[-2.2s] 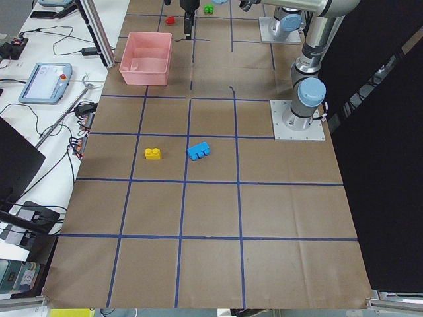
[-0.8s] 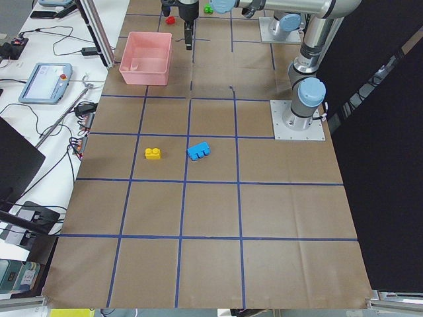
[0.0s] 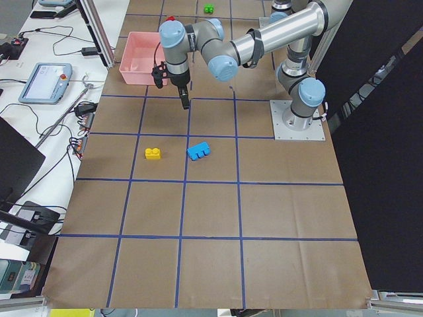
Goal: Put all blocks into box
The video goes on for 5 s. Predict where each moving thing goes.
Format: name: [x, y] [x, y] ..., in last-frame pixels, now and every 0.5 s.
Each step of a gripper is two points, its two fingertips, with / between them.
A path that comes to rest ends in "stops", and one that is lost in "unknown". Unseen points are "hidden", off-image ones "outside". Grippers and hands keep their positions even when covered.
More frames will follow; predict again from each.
blue block: [198, 151] [198, 151] [198, 151] [198, 151] [198, 151] [197, 148] [193, 142] [186, 132] [171, 104] [153, 64] [152, 56]
right gripper: [186, 109]/[184, 101] [196, 131]/[194, 123] [200, 143]/[197, 135] [200, 150]/[197, 142] [201, 158]/[198, 149] [200, 153]/[196, 146] [197, 148]/[194, 141] [190, 139]/[188, 131] [172, 111]/[171, 104] [151, 72]/[152, 65] [143, 58]/[145, 52]

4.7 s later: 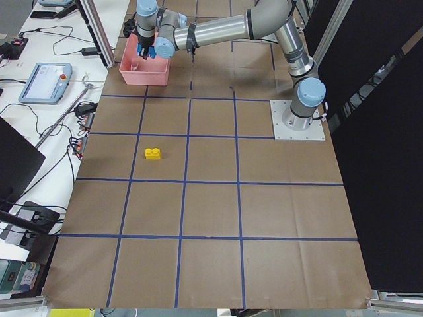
blue block: [147, 51] [155, 59] hidden hidden hidden [160, 62] [160, 62] [160, 62] [160, 62] hidden hidden
yellow block: [153, 154] [153, 154] [153, 154] [153, 154] [153, 154] [153, 154] [153, 154] [153, 154] [149, 134] [143, 90] [147, 79]
green block: hidden hidden hidden hidden [157, 20] [151, 42] [146, 46] [141, 51] [141, 51] hidden hidden
right gripper: [145, 59]/[146, 52] [142, 57]/[145, 51] [143, 79]/[145, 72] [145, 112]/[146, 105] [148, 140]/[148, 132] [149, 157]/[151, 148] [149, 158]/[151, 150] [149, 160]/[151, 152] [147, 137]/[148, 130] [143, 93]/[143, 87] [145, 75]/[146, 69]
left gripper: outside outside outside outside [153, 23]/[155, 18] [147, 44]/[149, 40] [150, 33]/[151, 28] [153, 21]/[153, 16] [157, 7]/[158, 4] [161, 5]/[161, 1] outside

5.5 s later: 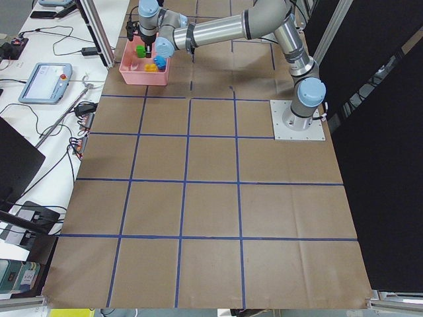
red block: hidden hidden hidden [165, 15] [161, 16] [157, 17] [158, 42] [160, 50] stops
right gripper: [148, 57]/[149, 51] [162, 53]/[162, 47] [175, 50]/[176, 43] [186, 47]/[186, 41] [190, 46]/[191, 40] [195, 46]/[195, 40] stops
left gripper: outside outside outside [162, 18]/[163, 13] [157, 19]/[158, 14] [152, 20]/[153, 15] [152, 42]/[154, 36] [152, 43]/[154, 37] outside outside outside

